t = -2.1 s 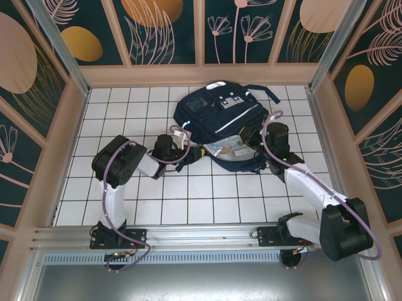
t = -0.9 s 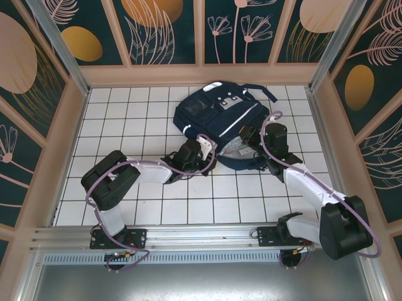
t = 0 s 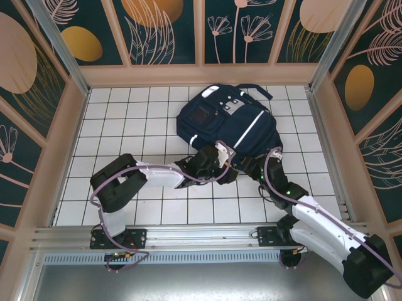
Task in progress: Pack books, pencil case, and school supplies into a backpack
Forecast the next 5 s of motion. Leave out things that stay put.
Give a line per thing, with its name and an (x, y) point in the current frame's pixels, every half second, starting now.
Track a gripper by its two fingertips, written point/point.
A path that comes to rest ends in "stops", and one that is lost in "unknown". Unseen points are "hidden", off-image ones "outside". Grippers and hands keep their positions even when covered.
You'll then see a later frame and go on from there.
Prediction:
navy blue backpack: (229, 125) (229, 126) (229, 126) (229, 126) (229, 126) (229, 126) (229, 126) (228, 126) (222, 127) (209, 129) (210, 129)
left gripper: (234, 168)/(238, 174) (215, 151)/(215, 162) (213, 150)/(212, 161) (217, 151)/(218, 161) (219, 152)/(220, 161) (218, 154)/(219, 158) (218, 153)/(219, 156) (217, 153)/(218, 156) (205, 149)/(206, 152) (177, 142)/(179, 145) (182, 144)/(183, 147)
right gripper: (244, 157)/(240, 166) (234, 171)/(232, 181) (222, 164)/(220, 174) (224, 163)/(221, 173) (229, 165)/(226, 176) (236, 166)/(232, 176) (230, 164)/(228, 171) (231, 162)/(229, 166) (233, 166)/(232, 169) (241, 174)/(239, 177) (230, 170)/(228, 176)

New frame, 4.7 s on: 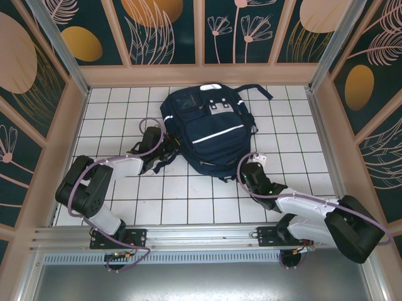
left gripper: (178, 142)/(180, 145) (184, 145)/(186, 148) (187, 145)/(188, 149) (187, 145)/(188, 149) (187, 145)/(188, 149) (187, 145)/(188, 149) (179, 142)/(180, 145) (173, 136)/(176, 141) (180, 142)/(184, 151) (180, 151)/(183, 159) (192, 154)/(194, 158)
right gripper: (240, 174)/(239, 177) (223, 168)/(221, 175) (216, 166)/(213, 175) (212, 171)/(210, 179) (212, 171)/(209, 179) (213, 169)/(210, 174) (218, 175)/(216, 179) (221, 179)/(220, 182) (223, 173)/(222, 179) (226, 167)/(224, 175) (223, 165)/(221, 174)

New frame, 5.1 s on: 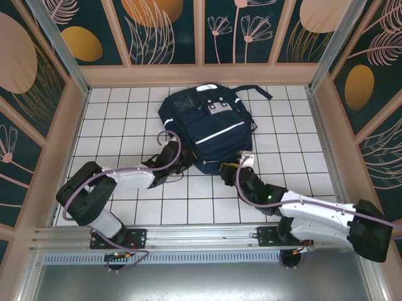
left gripper: (195, 155)/(197, 158) (198, 155)/(200, 158) (198, 155)/(200, 158) (198, 155)/(200, 158) (199, 155)/(200, 158) (199, 155)/(200, 158) (193, 154)/(195, 157) (182, 147)/(185, 152) (189, 143)/(194, 151) (211, 151)/(209, 162) (221, 155)/(213, 169)
right gripper: (222, 164)/(220, 174) (209, 170)/(207, 179) (202, 166)/(200, 176) (203, 166)/(202, 175) (206, 167)/(205, 175) (205, 169)/(204, 174) (211, 172)/(209, 176) (223, 175)/(222, 179) (226, 174)/(225, 177) stops

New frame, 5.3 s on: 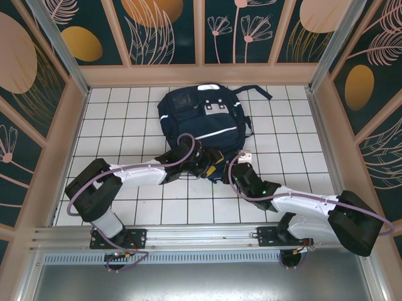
left gripper: (222, 156)/(214, 169) (215, 156)/(209, 167) (200, 154)/(199, 162) (216, 152)/(215, 163) (227, 156)/(225, 167) (229, 164)/(226, 171) stops
right gripper: (225, 174)/(224, 180) (227, 170)/(225, 180) (231, 163)/(229, 176) (236, 159)/(234, 169) (240, 156)/(237, 165) (240, 157)/(237, 167) (240, 159)/(238, 171) (239, 159)/(238, 171) (238, 158)/(238, 170) (237, 158)/(237, 170) (235, 160)/(235, 171)

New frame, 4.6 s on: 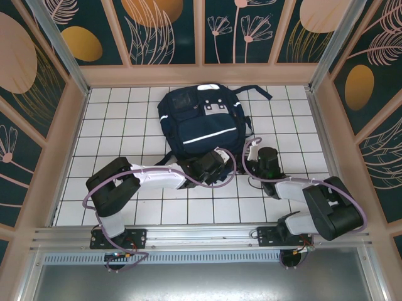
left gripper: (229, 167)/(227, 171) (229, 167)/(227, 171) (228, 168)/(226, 171) (225, 169)/(224, 172) (219, 169)/(217, 172) (210, 166)/(208, 169) (207, 164)/(206, 168) stops
right gripper: (237, 159)/(237, 171) (235, 161)/(235, 171) (234, 162)/(235, 173) (233, 162)/(233, 175) (229, 160)/(229, 173) (221, 161)/(221, 172) (217, 163)/(217, 173) (217, 160)/(218, 170) (221, 160)/(222, 169) (218, 158)/(219, 169) (214, 158)/(215, 170)

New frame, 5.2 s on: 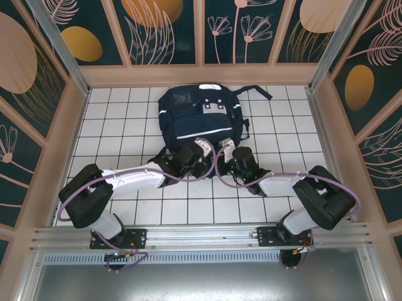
navy blue backpack: (200, 129) (201, 128) (201, 128) (199, 126) (199, 126) (198, 126) (197, 126) (197, 125) (197, 125) (192, 129) (191, 130)
left gripper: (207, 164)/(206, 167) (211, 162)/(210, 165) (205, 164)/(203, 167) (203, 162)/(202, 165) (203, 162)/(202, 165) (205, 162)/(204, 166) (208, 161)/(206, 166) (225, 154)/(223, 162) (227, 153)/(225, 159) (212, 157)/(210, 160) (207, 160)/(205, 163)
right gripper: (212, 159)/(214, 171) (223, 154)/(224, 167) (223, 154)/(226, 166) (219, 145)/(222, 159) (221, 146)/(224, 159) (226, 147)/(228, 159) (232, 148)/(233, 159) (242, 149)/(242, 159) (243, 152)/(242, 162) (217, 161)/(218, 171) (209, 161)/(211, 171)

